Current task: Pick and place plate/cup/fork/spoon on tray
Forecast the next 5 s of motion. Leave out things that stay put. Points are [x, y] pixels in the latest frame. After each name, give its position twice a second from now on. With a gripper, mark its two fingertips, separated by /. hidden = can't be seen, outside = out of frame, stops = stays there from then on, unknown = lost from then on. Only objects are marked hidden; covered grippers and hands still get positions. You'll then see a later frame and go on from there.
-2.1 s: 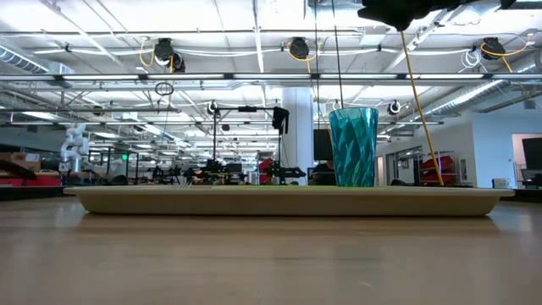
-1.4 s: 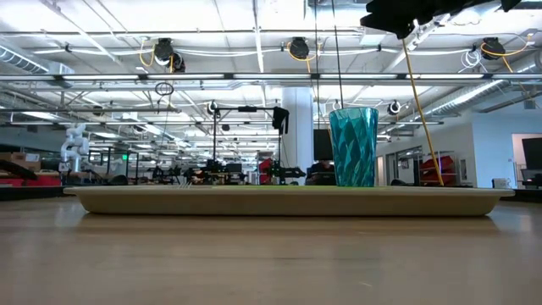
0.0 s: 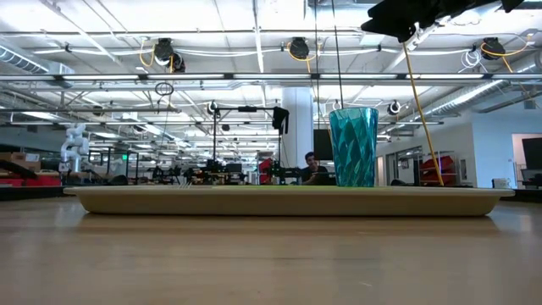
metal spoon: hidden hidden hidden [120, 112] [192, 146] [195, 173] [196, 180] [198, 186] stops
robot's left gripper: outside outside outside [135, 112]/[136, 112] [192, 151]/[192, 151] [199, 174]/[199, 174] [193, 189]/[194, 189] [190, 196]/[192, 196] [192, 196]/[200, 194] [194, 168]/[202, 166] [258, 45]/[262, 41]
robot's right gripper: [371, 13]/[365, 26] [371, 12]/[365, 26] [370, 9]/[364, 23] [371, 12]/[365, 25] [395, 13]/[386, 27] [405, 4]/[395, 19] [405, 4]/[395, 19] [404, 5]/[394, 20] [403, 5]/[394, 20] [403, 5]/[394, 20] [398, 21]/[389, 35]

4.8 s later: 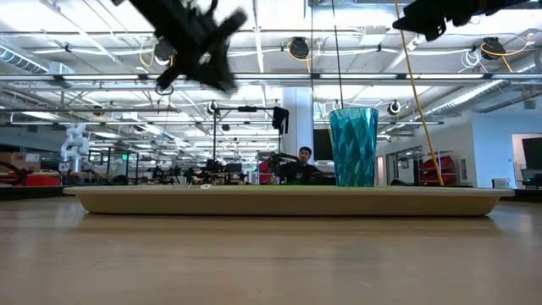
teal faceted cup: [354, 148] [354, 148] [354, 148] [354, 148] [354, 148] [355, 148] [362, 150] [364, 150] [366, 147] [368, 148] [362, 142]
robot's left gripper: [230, 99]/[236, 95] [260, 20]/[263, 17] [256, 36]/[259, 34] [237, 74]/[240, 73] [227, 73]/[229, 73] [221, 66]/[223, 66] stops
robot's right gripper: [402, 10]/[393, 24] [394, 37]/[388, 51] [401, 59]/[398, 73] [374, 68]/[373, 75] [371, 93]/[365, 96] [371, 108]/[368, 110] [379, 119]/[379, 119] [381, 117]/[381, 117] [382, 113]/[382, 113] [388, 115]/[388, 115] [379, 107]/[379, 107]

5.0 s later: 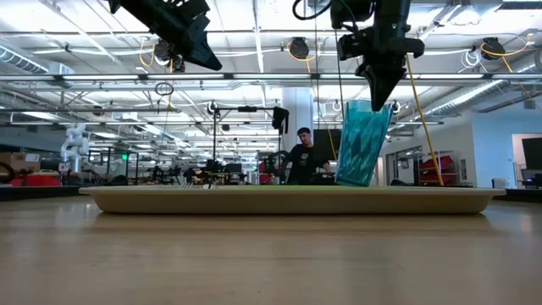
robot's right gripper: [379, 107]/[379, 107] [389, 107]/[389, 107] [389, 113]/[389, 113] [385, 114]/[382, 116] [383, 116]/[378, 116] [374, 107]/[369, 108] [377, 105]/[372, 107] [362, 89]/[359, 92] [356, 109]/[354, 111] [357, 118]/[354, 120] [354, 118]/[353, 120]

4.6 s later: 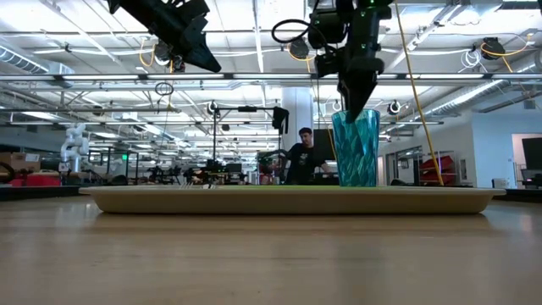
robot's right gripper: [356, 118]/[354, 120] [354, 118]/[353, 120] [359, 118]/[357, 121] [361, 117]/[359, 121] [368, 118]/[366, 122] [369, 119]/[367, 122] [372, 119]/[369, 122] [370, 114]/[367, 117] [372, 113]/[369, 116] [375, 104]/[372, 105] [377, 73]/[381, 73]

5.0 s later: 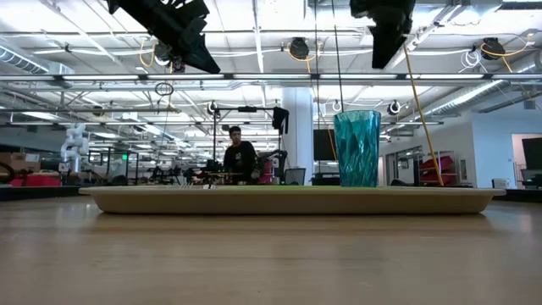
robot's left gripper: [218, 72]/[219, 72] [223, 81]/[225, 80] [234, 82]/[235, 81] [211, 55]/[212, 53] [193, 61]/[194, 58] [191, 69]/[192, 67] [178, 39]/[178, 36] [149, 45]/[147, 41] [148, 77]/[146, 73] [142, 99]/[141, 95] [128, 102]/[126, 98]
robot's right gripper: [377, 73]/[381, 73] [353, 67]/[365, 73] [344, 64]/[355, 73] [352, 66]/[356, 82] [349, 96]/[354, 108] [374, 101]/[375, 117] [368, 57]/[365, 77] [393, 28]/[384, 58] [406, 72]/[395, 96] [408, 65]/[396, 88] [420, 68]/[408, 90]

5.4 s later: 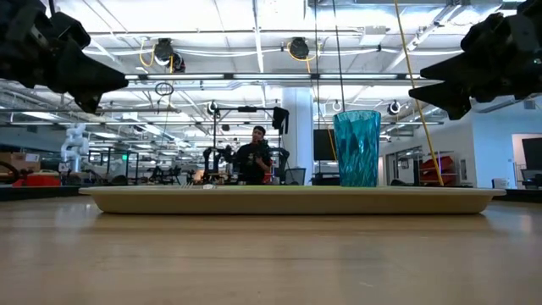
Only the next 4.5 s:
beige tray: [292, 200] [292, 200] [292, 200] [292, 200] [292, 200] [292, 200] [292, 200] [292, 200] [282, 200] [279, 200]
robot's left gripper: [128, 83]/[124, 78] [130, 92]/[127, 88] [133, 95]/[131, 91] [133, 96]/[131, 92] [133, 100]/[131, 96] [134, 111]/[132, 107] [134, 111]/[132, 108] [134, 125]/[132, 122] [133, 133]/[131, 130] [136, 131]/[134, 129]
robot's right gripper: [422, 80]/[412, 97] [419, 88]/[413, 102] [420, 85]/[412, 101] [411, 67]/[407, 82] [409, 67]/[407, 82] [470, 130]/[481, 138] [466, 153]/[484, 162] [454, 164]/[475, 172] [445, 158]/[467, 172] [468, 153]/[488, 167]

